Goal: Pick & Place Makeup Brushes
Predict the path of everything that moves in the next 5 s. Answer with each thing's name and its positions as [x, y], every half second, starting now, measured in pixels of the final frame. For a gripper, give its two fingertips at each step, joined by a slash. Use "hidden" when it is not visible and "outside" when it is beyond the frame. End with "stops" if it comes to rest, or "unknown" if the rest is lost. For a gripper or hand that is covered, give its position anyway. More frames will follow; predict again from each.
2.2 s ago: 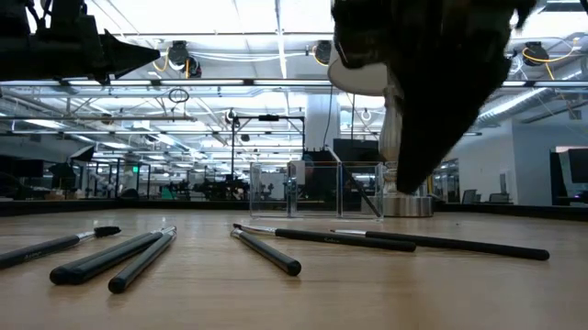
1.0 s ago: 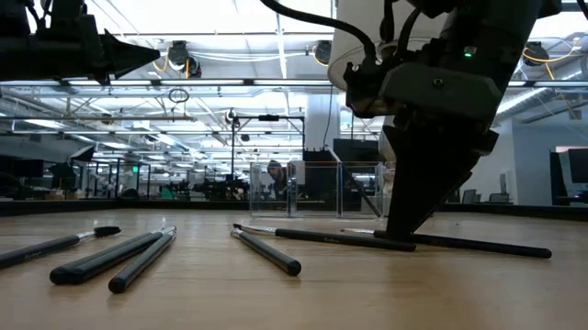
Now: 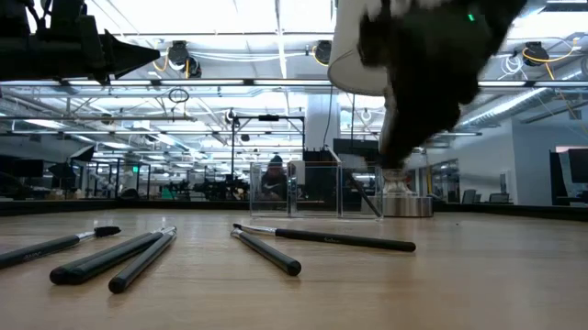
black fine-tipped makeup brush: [426, 169] [353, 50] [353, 71] [357, 62] [338, 56] [295, 57] [289, 96] [295, 123] [300, 140] [306, 156] [309, 162]
robot's right gripper: [380, 159]/[380, 159] [319, 20]/[319, 20] [337, 45]/[337, 45] [345, 43]/[345, 43] [327, 27]/[327, 27] [273, 30]/[273, 30] [274, 81]/[274, 81] [288, 101]/[288, 101] [291, 128]/[291, 128] [302, 142]/[302, 142] [303, 146]/[303, 146]

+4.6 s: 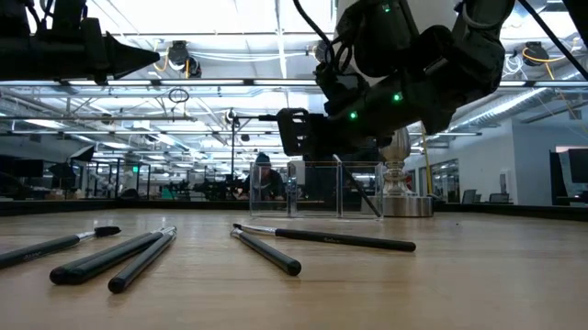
black fine-tipped makeup brush: [308, 160] [309, 163] [310, 166] [310, 172] [311, 176] [312, 185] stops
robot's right gripper: [302, 145]/[302, 145] [302, 146]/[302, 146] [304, 151]/[304, 151] [305, 157]/[305, 157] [299, 157]/[302, 158] [288, 121]/[294, 121] outside [274, 76]/[274, 76] [282, 123]/[282, 123] [252, 77]/[252, 77] [280, 148]/[288, 153]

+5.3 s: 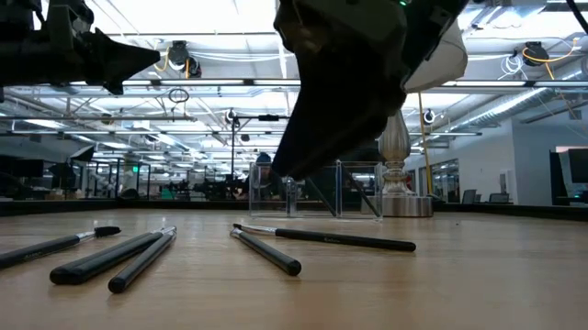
black tapered makeup brush: [324, 237] [324, 237] [324, 237] [324, 237] [325, 237] [325, 237] [322, 233] [277, 30] [277, 33] [278, 36] [306, 15]
robot's left gripper: [160, 58]/[159, 57] [160, 59]/[160, 58] [160, 59]/[160, 58] [160, 59]/[160, 58] [160, 60]/[160, 59] [160, 60]/[160, 59] [160, 60]/[160, 59] [153, 37]/[152, 36] [146, 15]/[144, 13] [182, 37]/[181, 36] outside
robot's right gripper: [268, 154]/[286, 164] [277, 182]/[295, 190] [268, 181]/[287, 192] [259, 174]/[279, 186] [268, 244]/[290, 242] [279, 244]/[288, 242] [282, 229]/[283, 229] [245, 6]/[246, 6] outside [238, 7]/[238, 7] outside

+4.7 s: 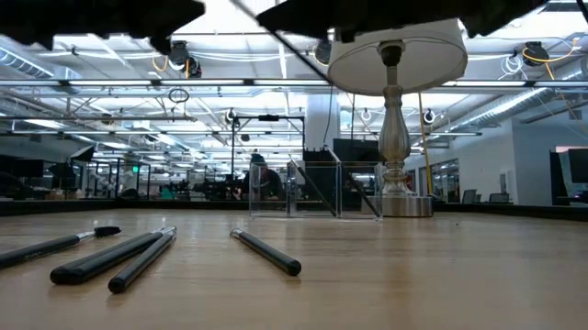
black tapered makeup brush: [278, 38] [325, 0] [305, 0] [289, 4] [275, 7] [265, 7] [260, 6] [242, 5] [207, 5] [198, 14] [189, 24]
robot's left gripper: [205, 9]/[204, 8] outside outside outside outside outside outside outside outside outside outside
robot's right gripper: [260, 10]/[260, 10] outside outside outside outside outside outside outside [259, 22]/[259, 28] [363, 0]/[361, 2] outside

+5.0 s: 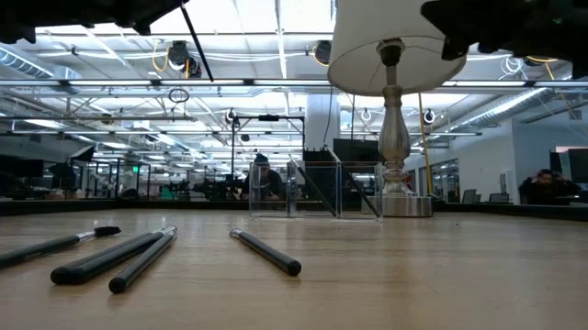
black tapered makeup brush: [189, 24] [220, 49] [251, 73] [264, 97] [266, 121] [267, 141] [267, 147] [268, 151] [266, 156] [261, 160] [257, 165]
robot's left gripper: outside outside [249, 35]/[249, 34] [263, 79]/[263, 78] [267, 106]/[267, 105] [267, 122]/[268, 122] [270, 125]/[270, 125] [271, 131]/[272, 131] [272, 136]/[273, 136] [270, 143]/[270, 142] [267, 143]/[273, 137]

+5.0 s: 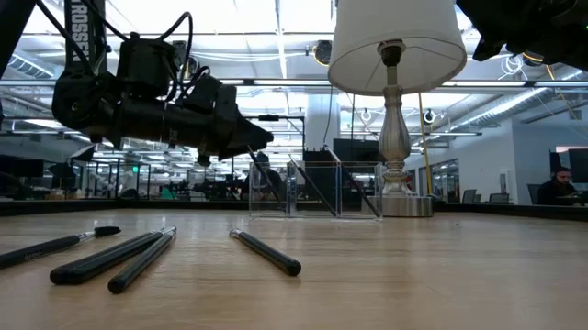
black short-bristled makeup brush: [266, 251] [266, 251] [266, 251] [266, 251] [266, 251] [266, 251] [266, 251] [266, 251] [266, 251] [273, 248] [292, 238]
robot's left gripper: [267, 143]/[273, 137] [248, 70]/[254, 64] [197, 29]/[196, 26] [184, 36]/[184, 35] [184, 31]/[183, 30] [179, 26]/[178, 24] [179, 30]/[178, 28] [180, 27]/[179, 26] [179, 26]/[179, 25] [179, 27]/[179, 26] [178, 38]/[176, 36]
robot's right gripper: outside outside [456, 3]/[456, 3] [436, 37]/[436, 37] [368, 31]/[368, 31] [262, 53]/[262, 53] [213, 162]/[218, 164] [225, 180]/[259, 191] [211, 224]/[250, 232] [269, 264]/[282, 260] [247, 223]/[247, 223]

